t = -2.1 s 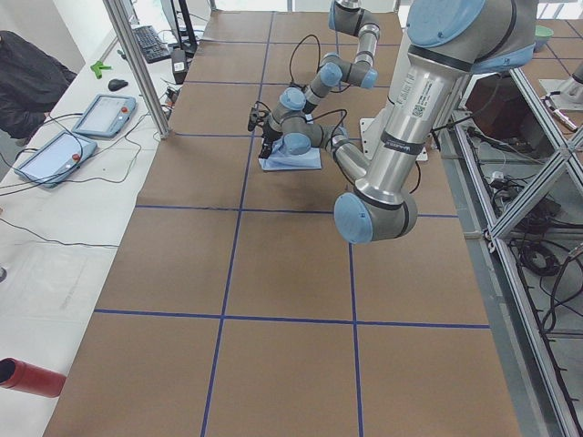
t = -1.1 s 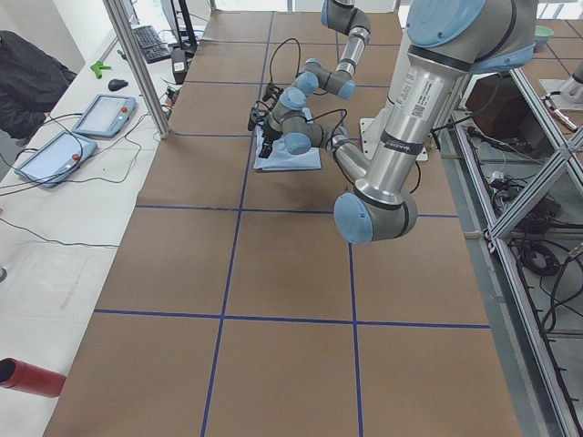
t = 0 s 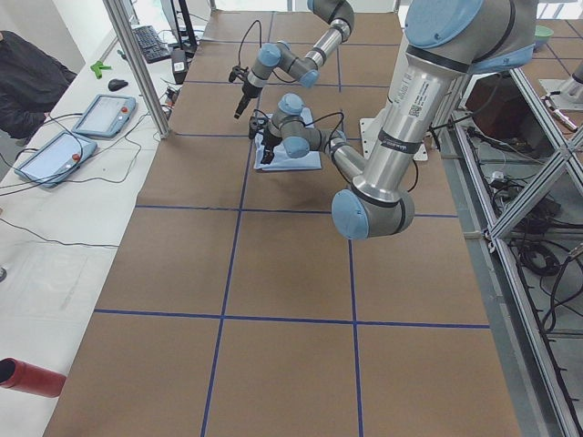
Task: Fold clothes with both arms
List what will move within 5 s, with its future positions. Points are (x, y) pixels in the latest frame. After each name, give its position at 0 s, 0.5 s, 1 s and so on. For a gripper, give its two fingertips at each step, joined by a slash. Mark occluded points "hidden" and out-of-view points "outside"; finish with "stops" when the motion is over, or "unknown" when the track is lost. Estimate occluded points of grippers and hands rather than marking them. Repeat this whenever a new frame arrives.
robot's left gripper: (263, 163)/(263, 145) (262, 159)/(260, 150) (262, 161)/(260, 152) (258, 158)/(258, 158) (250, 163)/(250, 163) (246, 162)/(247, 152) (246, 163)/(247, 145) (246, 163)/(248, 145) (248, 165)/(249, 146) (256, 176)/(262, 157) (239, 211)/(254, 193)
robot's right gripper: (237, 118)/(243, 108) (239, 118)/(245, 107) (239, 118)/(245, 107) (239, 117)/(245, 107) (240, 118)/(246, 107) (245, 123)/(251, 113) (255, 131)/(259, 119) (249, 123)/(252, 109) (247, 114)/(250, 101) (260, 77)/(261, 66) (276, 34)/(273, 24)

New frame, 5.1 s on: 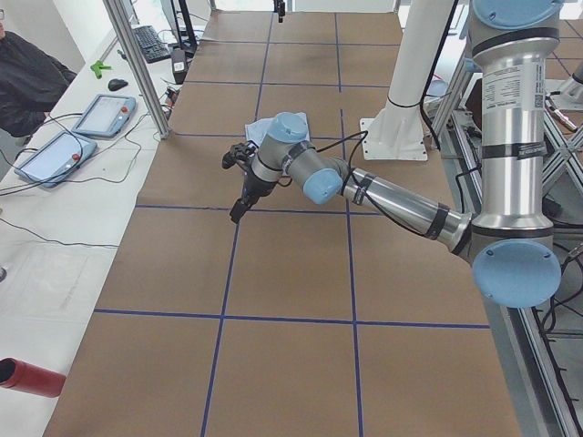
robot's left gripper: (235, 220)/(252, 202) (248, 272)/(261, 245) (270, 313)/(275, 282) (267, 313)/(272, 282) (264, 311)/(271, 280) (280, 312)/(286, 281) (287, 318)/(293, 287) (286, 319)/(291, 287) (283, 317)/(289, 285) stops
robot's right gripper: (280, 25)/(276, 16) (299, 15)/(295, 7) (306, 15)/(303, 8) (310, 13)/(308, 6) stops

